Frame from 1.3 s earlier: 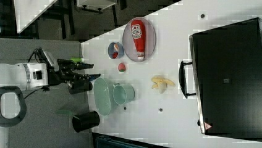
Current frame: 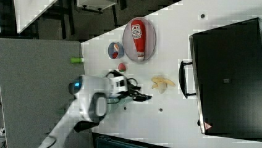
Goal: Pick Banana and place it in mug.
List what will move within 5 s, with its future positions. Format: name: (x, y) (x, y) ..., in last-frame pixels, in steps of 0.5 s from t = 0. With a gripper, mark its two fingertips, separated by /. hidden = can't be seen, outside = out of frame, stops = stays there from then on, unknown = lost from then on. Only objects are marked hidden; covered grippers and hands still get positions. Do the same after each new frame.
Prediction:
peeled yellow toy banana: (163, 83) (162, 82) (162, 81) (156, 79) (147, 76) (114, 78) (100, 87) (103, 94) (114, 94) (123, 95) (123, 95)
black robot gripper: (141, 88)/(152, 97) (150, 87)/(159, 93) (158, 86)/(165, 89) (155, 85)/(162, 86) (146, 84)/(153, 84) (113, 86)/(122, 86) (98, 95)/(107, 96) (97, 100)/(106, 103) (104, 97)/(112, 102) (107, 93)/(116, 101) (100, 84)/(111, 96)

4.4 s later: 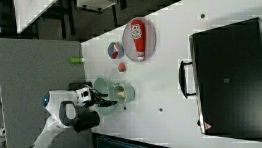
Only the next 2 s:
black robot gripper: (108, 95)/(117, 102) (102, 86)/(112, 97) (95, 77)/(107, 93) (87, 76)/(99, 95) (82, 81)/(93, 101)

